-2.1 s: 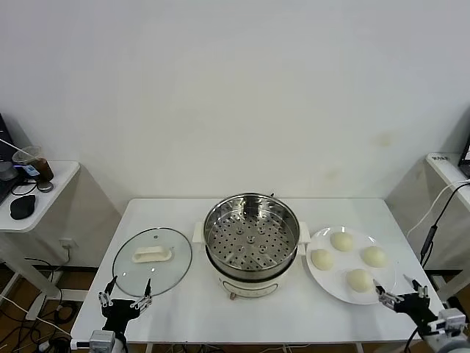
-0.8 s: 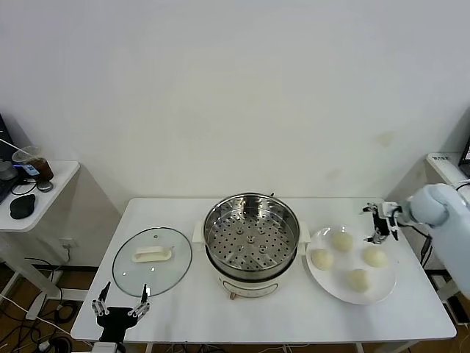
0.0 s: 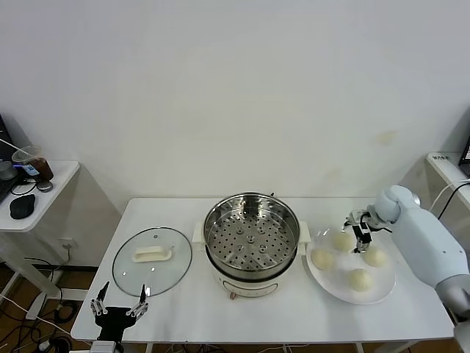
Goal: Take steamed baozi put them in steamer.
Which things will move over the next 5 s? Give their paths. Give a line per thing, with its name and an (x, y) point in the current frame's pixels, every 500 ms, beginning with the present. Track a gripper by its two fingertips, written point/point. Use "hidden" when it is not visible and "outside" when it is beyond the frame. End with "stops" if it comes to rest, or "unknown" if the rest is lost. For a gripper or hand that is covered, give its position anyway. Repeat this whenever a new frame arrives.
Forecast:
white steamed baozi: (342, 241) (342, 241) (342, 240) (337, 233) (303, 207) (269, 182) (252, 197) (248, 206) (246, 213) stops
robot's right gripper: (343, 230)/(350, 253) (340, 232)/(347, 254) (341, 234)/(346, 249) (344, 229)/(347, 241) (313, 193)/(318, 205) (259, 180)/(270, 191) (244, 196)/(257, 201) (241, 208)/(254, 211) (236, 212)/(257, 217) (236, 200)/(260, 211) (261, 165)/(276, 188)

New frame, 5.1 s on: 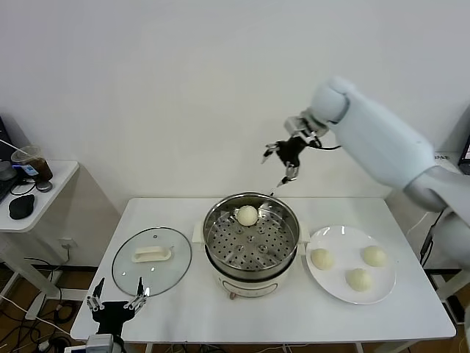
white steamed baozi: (322, 259) (322, 259) (322, 259) (322, 259) (321, 259) (321, 258) (321, 257) (325, 252) (322, 213) (277, 220) (233, 227)
robot's left gripper: (103, 278)/(139, 277) (103, 276)/(139, 276) (100, 280)/(136, 279) (99, 281)/(134, 280) (99, 283)/(135, 281) (99, 282)/(134, 281) (99, 282)/(135, 281) (104, 279)/(139, 278) (107, 274)/(142, 274) (108, 273)/(144, 272) (114, 270)/(149, 269)
robot's right gripper: (271, 163)/(283, 187) (316, 185)/(323, 209) (324, 223)/(331, 248) (323, 243)/(330, 266) (321, 247)/(328, 270) (320, 248)/(326, 271) (319, 253)/(322, 268) (327, 245)/(330, 256) (312, 207)/(315, 219) (262, 210)/(266, 222) (230, 226)/(234, 237)

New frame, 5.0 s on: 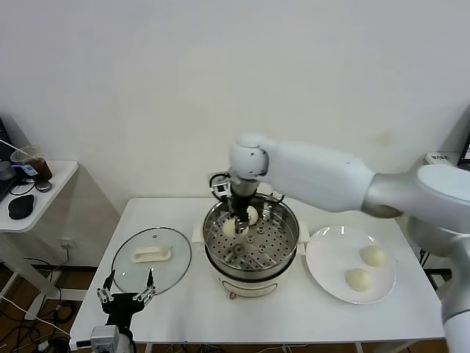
white steamed baozi: (233, 227) (222, 234) (221, 237) stops
robot's right gripper: (230, 226)/(234, 237) (219, 230)/(223, 244) (220, 220)/(227, 245) (264, 188)/(273, 213) (335, 216)/(346, 242) (363, 257)/(374, 284) (367, 264)/(377, 290) (359, 265)/(368, 290) (357, 269)/(366, 295) (356, 270)/(363, 293) (359, 273)/(362, 285)

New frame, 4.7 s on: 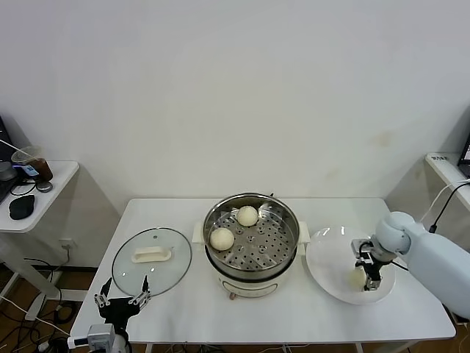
white steamed baozi: (359, 278) (360, 272) (328, 228) (276, 206) (256, 231) (253, 240) (250, 249) (248, 257) stops
robot's left gripper: (111, 277)/(145, 275) (113, 275)/(147, 273) (106, 271)/(141, 269) (104, 269)/(140, 267) (105, 269)/(141, 266) (105, 268)/(141, 265) (106, 268)/(142, 264) (108, 266)/(143, 264) (109, 269)/(144, 266) (108, 276)/(142, 273) (108, 278)/(142, 275)
robot's right gripper: (356, 273)/(362, 290) (358, 266)/(361, 278) (321, 213)/(324, 224) (265, 204)/(274, 214) (248, 234)/(262, 237) (243, 259)/(257, 259) (236, 256)/(262, 257) (243, 219)/(271, 233) (323, 197)/(335, 222) (369, 229)/(378, 254) (373, 239)/(382, 263)

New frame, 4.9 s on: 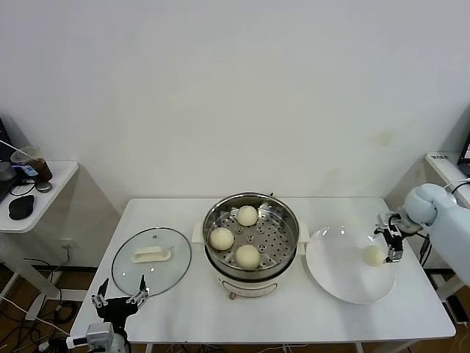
white steamed baozi: (374, 256) (374, 256) (374, 256) (368, 246) (363, 237) (329, 230) (289, 224) (272, 223) (271, 226) (270, 230) (270, 230)
robot's left gripper: (108, 278)/(142, 275) (109, 279)/(143, 276) (109, 279)/(143, 276) (110, 279)/(144, 276) (112, 274)/(146, 271) (110, 268)/(145, 266) (109, 265)/(144, 263) (109, 264)/(144, 261) (109, 264)/(144, 261) (107, 266)/(142, 262) (108, 269)/(143, 266)
robot's right gripper: (374, 238)/(383, 262) (370, 242)/(380, 266) (368, 247)/(377, 270) (370, 250)/(377, 267) (367, 240)/(370, 248) (308, 199)/(311, 208) (276, 211)/(279, 220) (270, 226)/(272, 235) (269, 222)/(273, 239) (270, 202)/(274, 228) (282, 110)/(268, 136)

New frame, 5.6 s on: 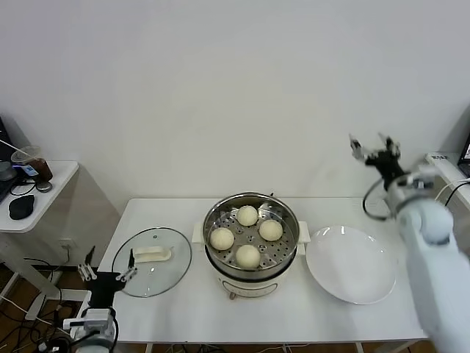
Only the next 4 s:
robot's left gripper: (95, 247)/(132, 250) (111, 232)/(131, 247) (135, 239)/(139, 256) (141, 242)/(144, 260) (145, 241)/(148, 259) (143, 235)/(146, 252) (141, 229)/(146, 247) (140, 227)/(144, 244) (139, 235)/(141, 241)
robot's right gripper: (384, 134)/(356, 135) (399, 214)/(372, 208) (400, 237)/(373, 230) (396, 245)/(368, 238) (393, 248)/(366, 241) (396, 252)/(368, 244) (398, 256)/(370, 248) stops

